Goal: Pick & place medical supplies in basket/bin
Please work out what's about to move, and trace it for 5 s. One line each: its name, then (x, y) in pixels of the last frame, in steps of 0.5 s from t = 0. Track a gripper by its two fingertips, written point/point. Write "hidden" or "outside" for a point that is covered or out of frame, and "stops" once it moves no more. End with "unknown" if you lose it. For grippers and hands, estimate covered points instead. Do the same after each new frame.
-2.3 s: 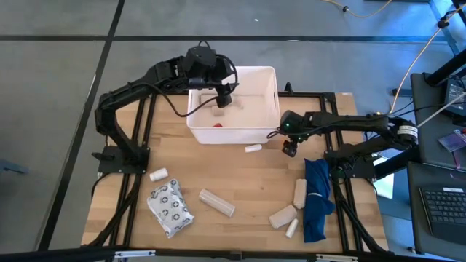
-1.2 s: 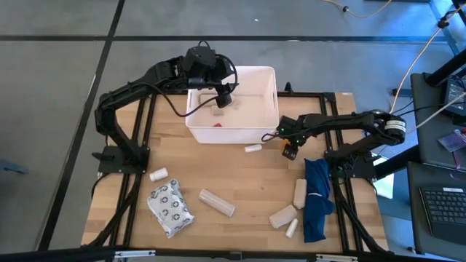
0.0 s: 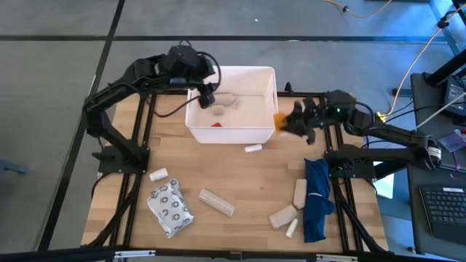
orange pill bottle: (280, 121) (261, 94) (253, 98) (254, 107) (255, 111) stops
robot's left gripper: (215, 73)/(219, 84) (201, 81)/(206, 90) (199, 87)/(203, 96) (199, 87)/(203, 96) (188, 103)/(193, 112) (174, 144)/(179, 152) (161, 168)/(166, 176) (158, 172)/(163, 179) (155, 172)/(159, 179) (165, 165)/(170, 171) (205, 108)/(210, 116)
robot's right gripper: (277, 126)/(276, 120) (256, 93)/(257, 87) (251, 103)/(251, 97) (254, 115)/(254, 110) (255, 116)/(255, 108) (255, 116)/(255, 108) (255, 116)/(255, 108) (256, 113)/(257, 105) (248, 99)/(251, 91) (242, 105)/(240, 97) (240, 117)/(236, 107)

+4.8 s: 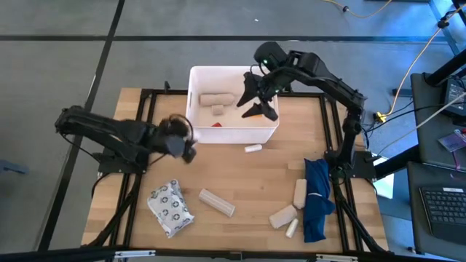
white pill bottle: hidden (212, 101) (220, 100) (222, 99) (225, 98) hidden hidden hidden hidden hidden hidden
robot's left gripper: (191, 135)/(196, 141) (210, 95)/(214, 105) (219, 93)/(222, 104) (219, 91)/(222, 103) (207, 83)/(214, 96) (197, 80)/(205, 91) (196, 78)/(205, 88) (196, 76)/(205, 86) (203, 103)/(208, 113) (218, 157)/(218, 166) (215, 187)/(212, 197)
robot's right gripper: (242, 117)/(237, 107) (229, 114)/(225, 102) (223, 115)/(217, 103) (221, 114)/(218, 105) (227, 111)/(226, 102) (250, 102)/(250, 94) (256, 109)/(256, 103) (259, 117)/(260, 111) (260, 116)/(260, 109) (260, 118)/(260, 108) (264, 117)/(266, 106)

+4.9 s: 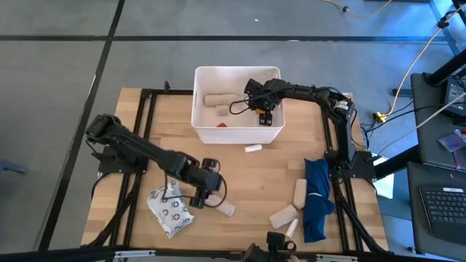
long wrapped bandage roll: (217, 202) (217, 202) (217, 200) (216, 177) (224, 132) (228, 106) (227, 107) (223, 100) (220, 97) (220, 104) (218, 111)
robot's left gripper: (216, 184)/(213, 193) (214, 194)/(211, 204) (214, 194)/(213, 197) (211, 180)/(211, 183) (222, 121)/(223, 125) (220, 104)/(221, 107) (222, 110)/(223, 113) (214, 101)/(215, 104) (213, 94)/(214, 96) (213, 108)/(214, 110) (211, 112)/(213, 115)
robot's right gripper: (265, 117)/(266, 106) (258, 104)/(261, 93) (259, 117)/(258, 104) (271, 141)/(269, 127) (263, 152)/(263, 140) (262, 161)/(261, 150) (260, 165)/(260, 154) (260, 162)/(260, 151) stops

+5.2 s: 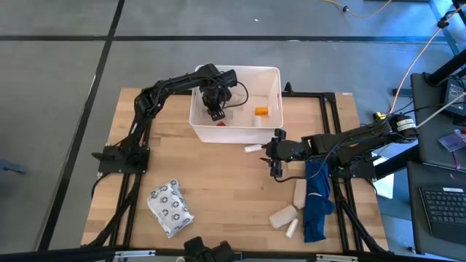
orange pill bottle: (263, 111) (262, 111) (261, 108) (260, 106) (258, 98) stops
white pill bottle: (257, 122) (258, 121) (258, 120) (258, 119) (259, 116) (259, 115) (259, 114) (258, 112) (258, 108) stops
robot's left gripper: (210, 111)/(213, 116) (213, 104)/(216, 110) (220, 86)/(224, 93) (227, 76)/(230, 84) (228, 80)/(232, 89) (229, 82)/(233, 91) stops
robot's right gripper: (260, 159)/(262, 148) (257, 161)/(258, 151) (254, 158)/(254, 149) (253, 156)/(254, 147) (252, 155)/(253, 146) (254, 151)/(255, 145) (253, 153)/(254, 147) (254, 154)/(254, 145) (254, 150)/(254, 141) stops

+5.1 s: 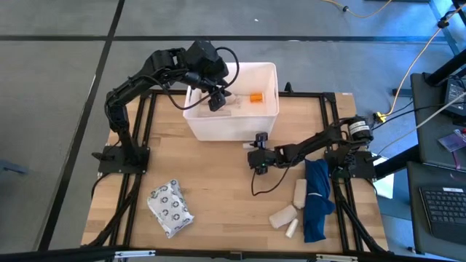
small white gauze roll: (251, 146) (251, 145) (251, 146) (252, 147) (252, 148) (253, 163) (258, 173) (246, 130) hidden hidden (222, 110)
robot's left gripper: (227, 85)/(230, 94) (226, 86)/(230, 94) (226, 86)/(230, 94) (226, 86)/(230, 94) (225, 87)/(228, 96) (221, 89)/(224, 97) (217, 92)/(220, 101) (208, 95)/(211, 104) (202, 85)/(206, 95) (200, 86)/(204, 96) (198, 90)/(202, 100)
robot's right gripper: (252, 148)/(253, 139) (253, 144)/(254, 137) (252, 144)/(253, 140) (253, 143)/(253, 143) (253, 147)/(253, 147) (254, 161)/(254, 161) (261, 180)/(261, 180) (251, 125)/(251, 125) (221, 93)/(221, 93) (217, 108)/(217, 108) (217, 111)/(218, 106)

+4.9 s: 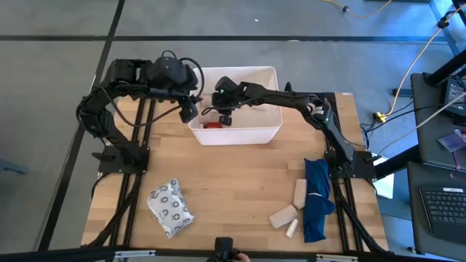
beige bandage roll: (300, 194) (300, 194) (300, 194) (300, 194) (300, 194) (300, 194) hidden hidden hidden (255, 101) hidden
robot's left gripper: (198, 89)/(202, 99) (201, 93)/(205, 103) (202, 98)/(206, 108) (195, 130)/(201, 138) (208, 143)/(213, 152) (209, 144)/(213, 153) (210, 143)/(214, 152) (211, 143)/(214, 152) (210, 149)/(212, 159) (210, 132)/(213, 142) (209, 130)/(213, 140)
robot's right gripper: (217, 110)/(218, 107) (222, 105)/(224, 97) (245, 116)/(247, 108) (256, 141)/(257, 132) (286, 176)/(285, 168) (303, 187)/(296, 181) (305, 196)/(297, 192) (300, 194)/(300, 193) (280, 174)/(280, 173) (254, 101)/(254, 101) (220, 88)/(220, 88)

